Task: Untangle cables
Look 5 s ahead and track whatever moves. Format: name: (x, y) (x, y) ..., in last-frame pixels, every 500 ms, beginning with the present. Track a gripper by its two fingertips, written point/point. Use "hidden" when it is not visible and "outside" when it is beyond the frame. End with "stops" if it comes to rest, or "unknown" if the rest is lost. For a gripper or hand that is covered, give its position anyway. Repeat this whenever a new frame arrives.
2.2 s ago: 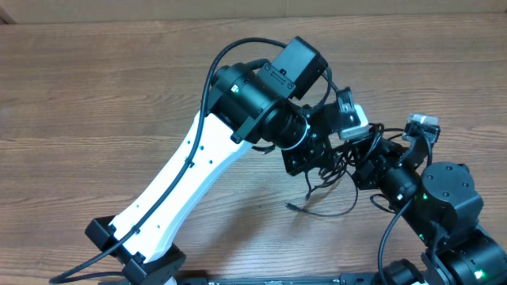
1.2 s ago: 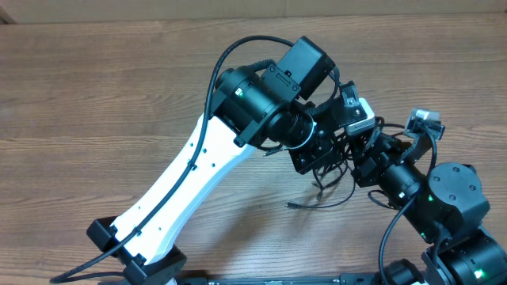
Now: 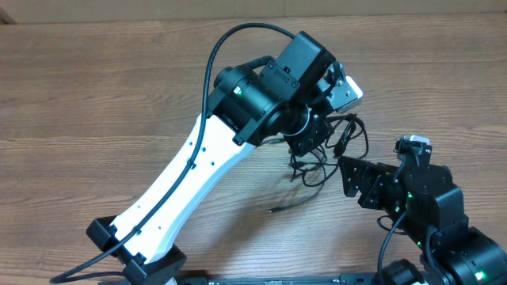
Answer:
long black cable with silver plugs: (329, 142) (329, 142) (330, 149) (332, 149) (328, 142) (321, 132) (307, 119) (296, 108) (304, 132) (319, 144) (330, 150)
thin black cable with large USB plug: (307, 170) (304, 171) (307, 177) (307, 177) (305, 173) (303, 166) (291, 154) (267, 145) (267, 156) (280, 165) (287, 170)
short black cable with black plugs: (318, 157) (317, 157) (316, 160) (318, 161) (314, 157) (309, 150) (297, 137) (271, 126) (284, 142) (305, 153) (315, 158)
robot's left gripper: (321, 130)/(321, 130) (322, 131)/(322, 131) (331, 146)/(331, 146) (334, 145)/(334, 145) (324, 121)/(324, 121) (313, 105)/(313, 105) (296, 86)/(296, 86) (292, 90)/(292, 90) (301, 117)/(301, 117) (317, 127)/(317, 127) (332, 139)/(332, 139)
robot's right gripper: (343, 160)/(375, 166) (330, 148)/(350, 147) (338, 142)/(349, 142) (331, 149)/(331, 149) (320, 161)/(320, 161) (310, 178)/(310, 178) (315, 200)/(315, 200) (333, 201)/(337, 199) (321, 170)/(353, 175) (354, 168)/(368, 175) (366, 173)/(385, 183)

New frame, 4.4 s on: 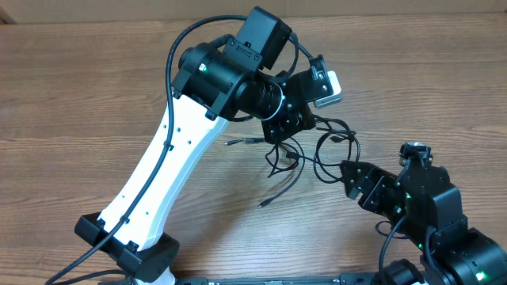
long black cable with silver plugs: (317, 142) (328, 149) (338, 155) (337, 153) (289, 138) (263, 136) (265, 128) (285, 131) (287, 128) (260, 113) (228, 115)
thin black cable with large USB plug: (279, 164) (285, 169) (292, 175) (293, 174) (274, 174) (268, 182) (266, 180) (269, 180) (269, 180) (270, 180) (279, 179)
short black cable with black plugs: (303, 152) (313, 157) (323, 162) (328, 164) (333, 188) (308, 194) (299, 193) (299, 193) (299, 193) (301, 195) (309, 192)
robot's left gripper: (314, 126)/(315, 126) (331, 137)/(331, 137) (331, 146)/(331, 147) (326, 138)/(326, 138) (270, 80)/(270, 80) (261, 76)/(261, 76) (264, 62)/(264, 62) (296, 69)/(296, 69) (301, 60)/(301, 60) (246, 18)/(246, 18) (156, 31)/(156, 31)
robot's right gripper: (345, 166)/(370, 177) (367, 175)/(380, 181) (377, 165)/(398, 176) (397, 185)/(421, 200) (397, 181)/(425, 201) (412, 191)/(412, 191) (393, 176)/(413, 191) (336, 161)/(360, 177) (313, 177)/(314, 177) (330, 191)/(330, 191) (353, 184)/(353, 184)

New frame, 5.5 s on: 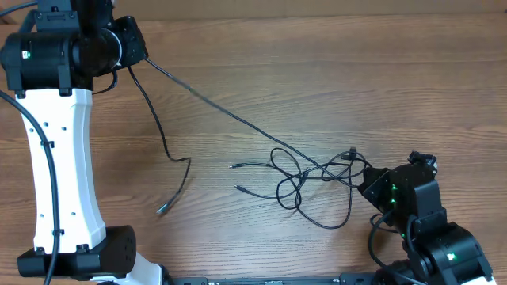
long black cable with silver plugs: (222, 131) (206, 142) (205, 158) (205, 173) (204, 182) (204, 182) (201, 185) (200, 184) (217, 182) (226, 176) (224, 177)
thin black cable with large USB plug: (285, 176) (271, 180) (271, 180) (271, 180) (271, 180) (271, 180) (261, 190) (258, 190) (266, 178) (271, 167) (268, 172)
short black cable with black plugs: (317, 187) (299, 185) (299, 185) (299, 185) (299, 185) (299, 185) (291, 193) (289, 193) (294, 178) (291, 160) (289, 161)
robot's left gripper: (136, 44)/(136, 44) (140, 53)/(140, 53) (124, 66)/(168, 57) (173, 101)/(214, 99) (192, 121)/(229, 120) (198, 126)/(233, 125) (198, 125)/(233, 126) (207, 129)/(236, 131) (233, 132)/(252, 140) (267, 132)/(278, 153) (279, 117)/(283, 143)
robot's right gripper: (369, 172)/(369, 172) (363, 149)/(374, 160) (342, 157)/(372, 174) (300, 149)/(326, 150) (283, 152)/(302, 154) (280, 156)/(301, 159) (267, 164)/(279, 164) (264, 164)/(264, 164) (286, 127)/(286, 127) (294, 116)/(294, 116) (294, 122)/(294, 122)

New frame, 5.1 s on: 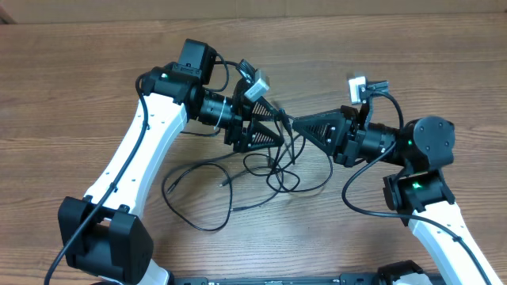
long black cable with silver plugs: (223, 178) (226, 182) (234, 190) (234, 190) (234, 190) (234, 190) (234, 190) (234, 190) (234, 190) (221, 195) (218, 198)
thin black cable with large USB plug: (268, 174) (268, 182) (277, 184) (276, 180) (276, 180) (276, 180) (276, 180) (275, 180) (273, 179) (257, 162) (254, 158)
short black cable with black plugs: (289, 162) (289, 162) (289, 154) (277, 170) (277, 170) (277, 170) (277, 170) (277, 171) (276, 174) (296, 111) (412, 117)
robot's left gripper: (281, 118)/(283, 140) (287, 122)/(287, 122) (285, 118)/(285, 118) (244, 92)/(254, 110) (188, 96)/(221, 105) (157, 107)/(203, 112) stops
robot's right gripper: (295, 122)/(295, 122) (295, 125)/(295, 125) (330, 106)/(330, 106) (369, 98)/(369, 98) (356, 149)/(359, 155) (309, 169)/(341, 178) (280, 169)/(312, 169) (250, 188)/(267, 187) (258, 196)/(258, 196) (305, 83)/(305, 83) (493, 6)/(493, 6)

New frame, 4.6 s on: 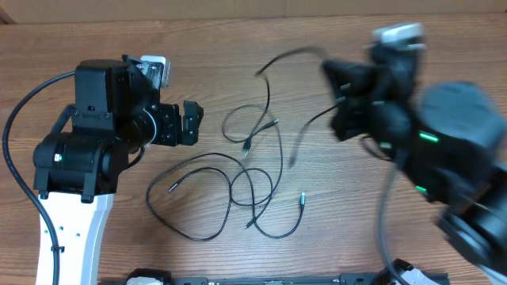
short black cable with black plugs: (301, 95) (440, 123) (459, 124) (471, 145) (480, 172) (490, 198) (490, 206) stops
robot's right gripper: (339, 60)/(339, 60) outside outside outside outside (473, 97)/(501, 132) (333, 126)/(366, 135) (247, 176)/(271, 167) (217, 189)/(241, 176) (214, 184)/(237, 173) (210, 187)/(232, 178)

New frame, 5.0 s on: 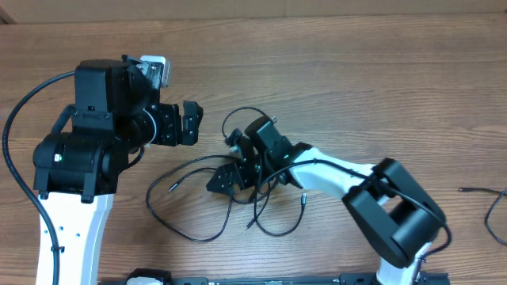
long black cable with silver plugs: (218, 198) (221, 199) (261, 189) (326, 172) (366, 161) (373, 169) (380, 180) (380, 180) (380, 181) (380, 182) (380, 142)
robot's right gripper: (210, 187)/(232, 178) (209, 201)/(209, 201) (275, 124)/(275, 124) outside outside outside outside (391, 100)/(421, 116) (323, 153)/(354, 155) (326, 173)/(327, 173) (316, 125)/(316, 125)

